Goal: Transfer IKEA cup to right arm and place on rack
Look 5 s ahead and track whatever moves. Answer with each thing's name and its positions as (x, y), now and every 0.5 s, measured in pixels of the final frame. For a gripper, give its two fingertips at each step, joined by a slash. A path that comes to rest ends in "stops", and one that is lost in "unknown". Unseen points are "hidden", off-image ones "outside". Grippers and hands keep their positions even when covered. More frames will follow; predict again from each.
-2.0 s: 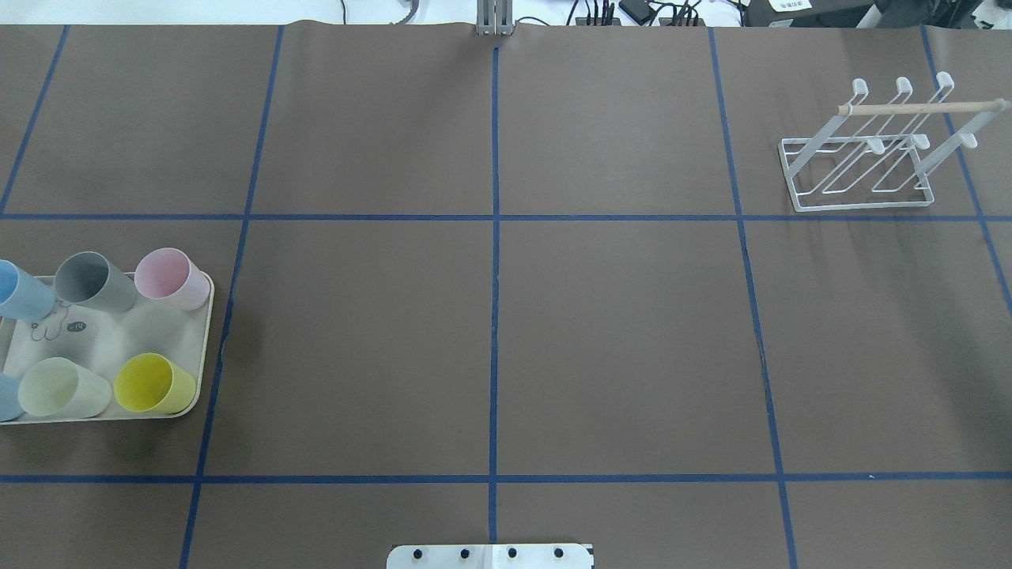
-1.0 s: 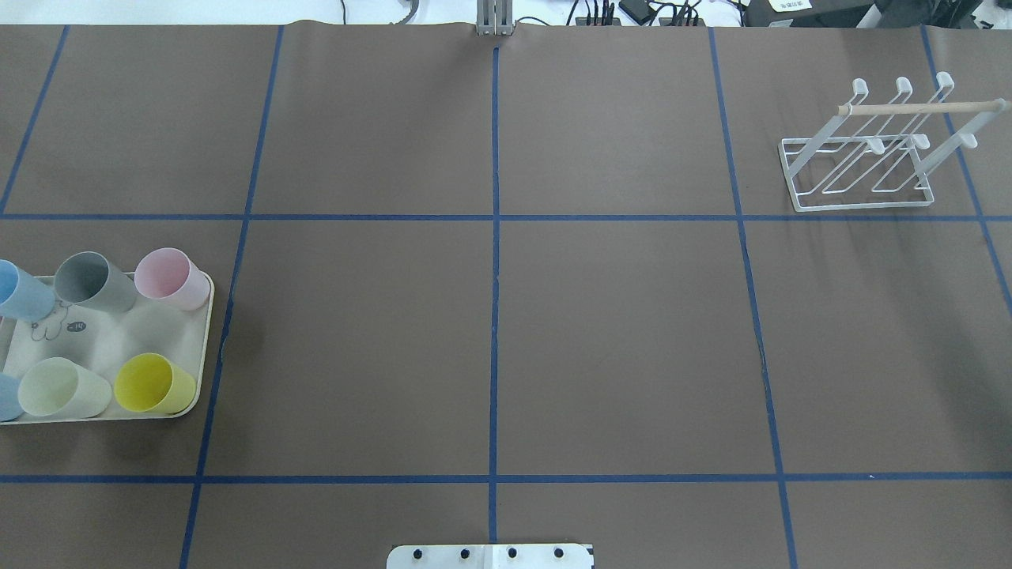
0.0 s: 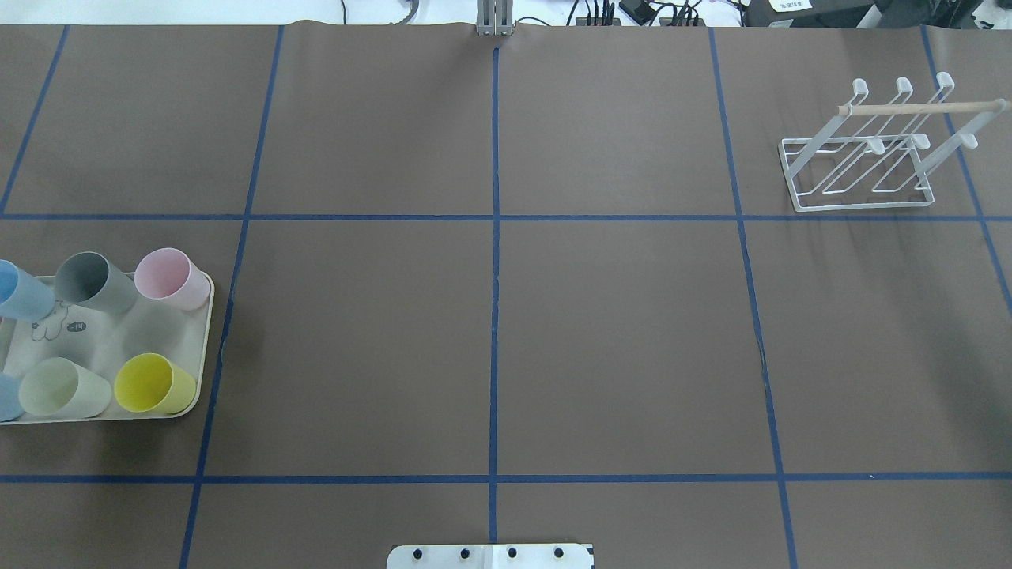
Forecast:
light blue plastic cup: (17, 291) (17, 291) (11, 279) (3, 266) hidden hidden hidden hidden (275, 62) (344, 46) (386, 48)
robot's left gripper: outside outside outside outside outside outside outside (133, 127)/(135, 126) (284, 77)/(285, 76) (358, 77)/(358, 74) (386, 88)/(385, 86)
robot's right gripper: outside outside outside outside outside (969, 201)/outside (861, 164)/(907, 179) (745, 128)/(797, 152) (615, 98)/(661, 146) (566, 32)/(585, 116) (491, 6)/(496, 110)

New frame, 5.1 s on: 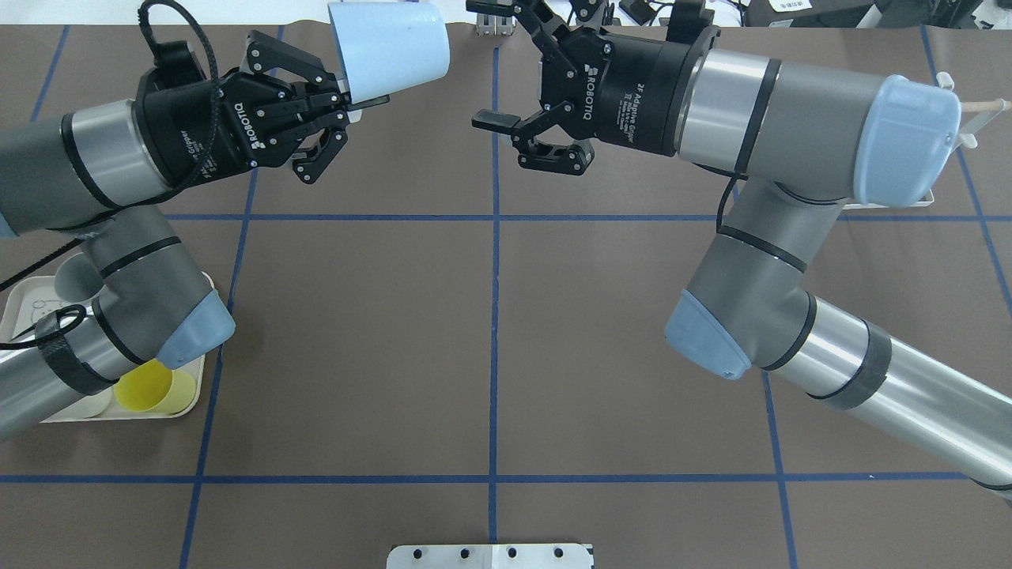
light blue plastic cup: (389, 49) (414, 65) (434, 73) (440, 77) (442, 80) (449, 80) (521, 67) (696, 62) (846, 74) (887, 108) (929, 142)
robot's left gripper: (390, 89)/(389, 87) (419, 107)/(418, 104) (434, 116)/(434, 113) (438, 119)/(438, 116) (440, 117)/(439, 115) (442, 135)/(433, 87) (411, 159)/(395, 72) (402, 165)/(388, 83) (399, 169)/(385, 89) (394, 169)/(380, 89) (385, 173)/(370, 93)
robot's right gripper: (484, 7)/(489, 111) (464, 15)/(469, 119) (465, 13)/(469, 117) (462, 14)/(468, 117) (453, 26)/(459, 112) (449, 34)/(455, 107) (515, 18)/(520, 88) (696, 8)/(707, 61) (851, 39)/(880, 66) (933, 108)/(975, 108) (907, 130)/(950, 125)

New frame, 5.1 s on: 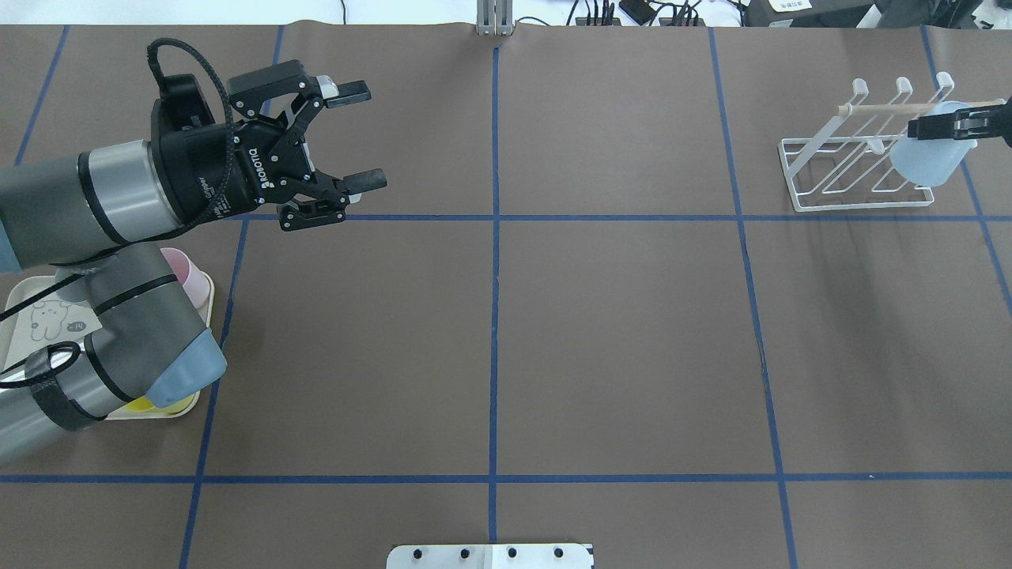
light blue plastic cup: (933, 145) (913, 145) (909, 142) (906, 138) (901, 141) (894, 151) (890, 156) (874, 160) (860, 165) stops
robot's left gripper: (385, 172)/(369, 93) (383, 174)/(367, 95) (382, 175)/(366, 97) (382, 175)/(366, 97) (382, 175)/(366, 97) (382, 175)/(366, 96) (382, 175)/(366, 97) (382, 175)/(366, 96) (381, 174)/(366, 96) (324, 191)/(321, 128) (124, 184)/(130, 156)
robot's right gripper: (903, 131)/(947, 125) (888, 131)/(932, 125) (890, 126)/(934, 119) (886, 125)/(930, 118) (878, 126)/(922, 119) (872, 135)/(915, 128) (867, 142)/(910, 135) (864, 142)/(906, 135) (858, 144)/(916, 134) (855, 139)/(916, 129) (852, 139)/(911, 140)

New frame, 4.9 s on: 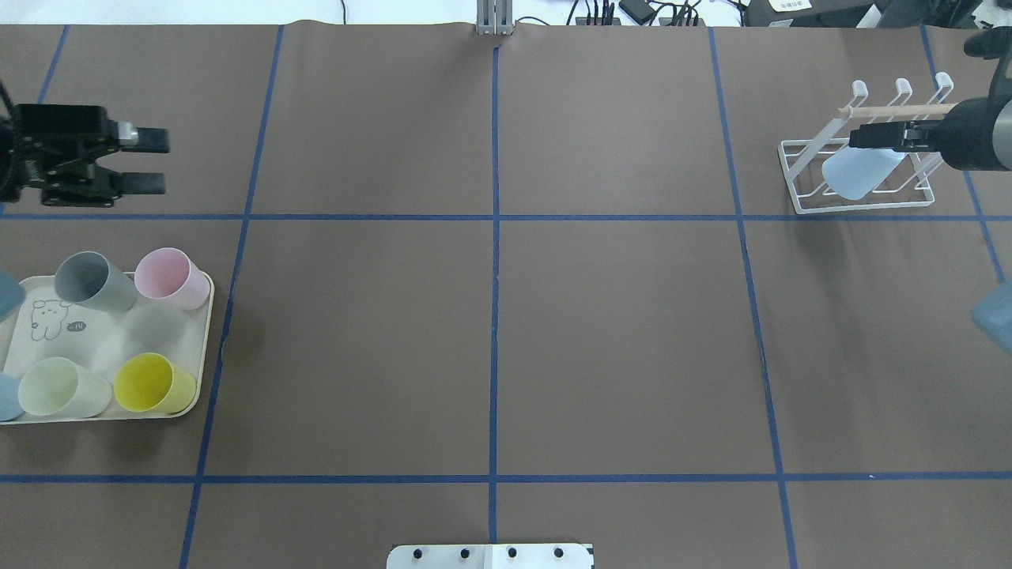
light blue plastic cup: (0, 397) (0, 397) (0, 397) (0, 397) (0, 397) (0, 397) (0, 397) (0, 389) (0, 381) (0, 375) hidden
robot's left gripper: (160, 182)/(163, 146) outside/(1, 215) outside outside outside outside outside outside outside outside outside
robot's right gripper: (852, 138)/(912, 138) (852, 141)/(910, 143) (850, 144)/(909, 146) (846, 149)/(904, 150) (841, 152)/(900, 153) (840, 152)/(898, 153) (839, 154)/(897, 155) (838, 154)/(896, 155) (836, 153)/(894, 153) (833, 154)/(890, 154) (810, 154)/(866, 155)

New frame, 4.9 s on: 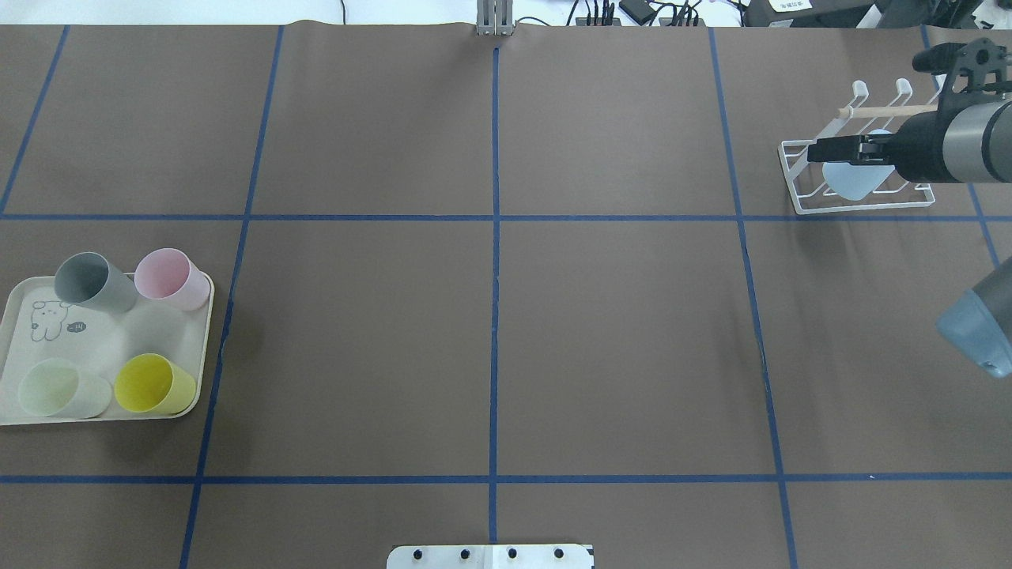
light blue plastic cup: hidden (53, 124) (226, 121) (303, 115) (379, 109) (456, 103) (483, 104) (510, 115) (523, 118) (534, 117) (536, 116)
robot's left gripper: outside (14, 124)/(16, 124) (259, 146)/(260, 145) (365, 127)/(366, 125) (426, 124)/(425, 122) (460, 140)/(459, 137) (480, 143)/(479, 140) (505, 153)/(505, 151) (519, 156)/(518, 154) (527, 154)/(527, 151) (529, 155)/(528, 149)
robot's right gripper: (819, 154)/(876, 154) (727, 162)/(780, 170) (641, 166)/(691, 186) (577, 121)/(615, 177) (546, 101)/(567, 180) (543, 89)/(551, 180) (545, 72)/(547, 168) (549, 63)/(549, 160) (549, 61)/(549, 159) (549, 61)/(548, 157) (542, 73)/(542, 145)

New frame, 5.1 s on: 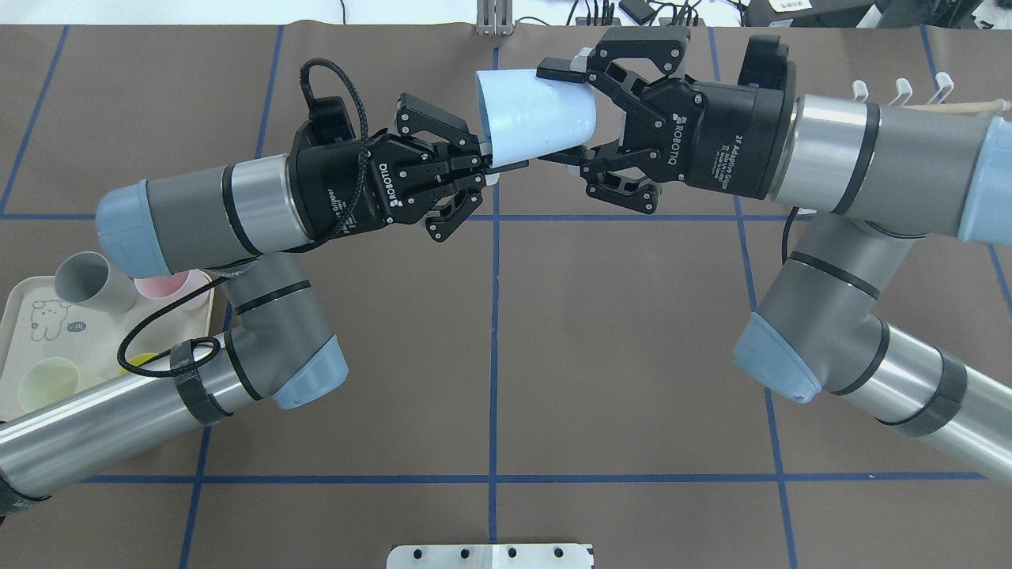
light blue plastic cup: (536, 115) (548, 106) (604, 96) (752, 83) (889, 85) (952, 110) (976, 138) (965, 130) (965, 133) (962, 137) (957, 139)
robot's left gripper: (529, 155)/(528, 149) (523, 179)/(515, 121) (494, 169)/(490, 119) (474, 148)/(471, 99) (471, 150)/(468, 101) (471, 156)/(468, 108) stops
robot's right gripper: (542, 73)/(542, 144) (543, 71)/(543, 143) (618, 50)/(615, 117) (722, 40)/(735, 87) (857, 58)/(892, 75) (948, 112)/(993, 108) (958, 133)/(1003, 127) (946, 123)/(991, 118) (946, 127)/(991, 122) (944, 132)/(989, 127) (936, 134)/(980, 129)

